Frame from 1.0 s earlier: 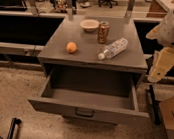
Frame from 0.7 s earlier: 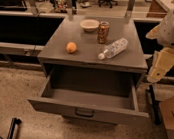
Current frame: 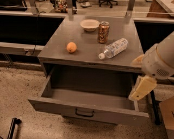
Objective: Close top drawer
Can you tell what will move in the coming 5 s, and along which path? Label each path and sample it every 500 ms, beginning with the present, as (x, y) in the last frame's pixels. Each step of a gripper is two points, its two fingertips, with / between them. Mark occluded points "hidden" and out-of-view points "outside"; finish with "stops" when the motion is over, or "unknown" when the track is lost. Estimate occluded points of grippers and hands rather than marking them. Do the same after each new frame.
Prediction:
gray drawer with black handle: (89, 94) (89, 94) (89, 94) (89, 94) (89, 94) (89, 94) (89, 94) (90, 86) (90, 85) (90, 85) (90, 82)
robot gripper with yellow fingers: (131, 64)/(131, 98) (128, 85)/(127, 99) (124, 97)/(124, 100) (117, 111)/(117, 115) (108, 126)/(107, 129) (105, 124)/(105, 127) (103, 121)/(103, 124) (104, 116)/(104, 119) (104, 115)/(104, 118) (103, 105)/(103, 108) (102, 99)/(101, 102)

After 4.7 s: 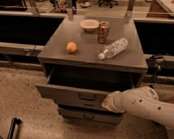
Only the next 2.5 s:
gray drawer with black handle: (90, 85) (90, 81) (91, 79) (91, 78) (91, 76) (91, 76)
robot gripper with yellow fingers: (103, 102)/(103, 105) (101, 97)/(101, 100) (101, 94)/(101, 97) (103, 92)/(102, 94) (104, 90)/(104, 92) (104, 94)/(103, 97)

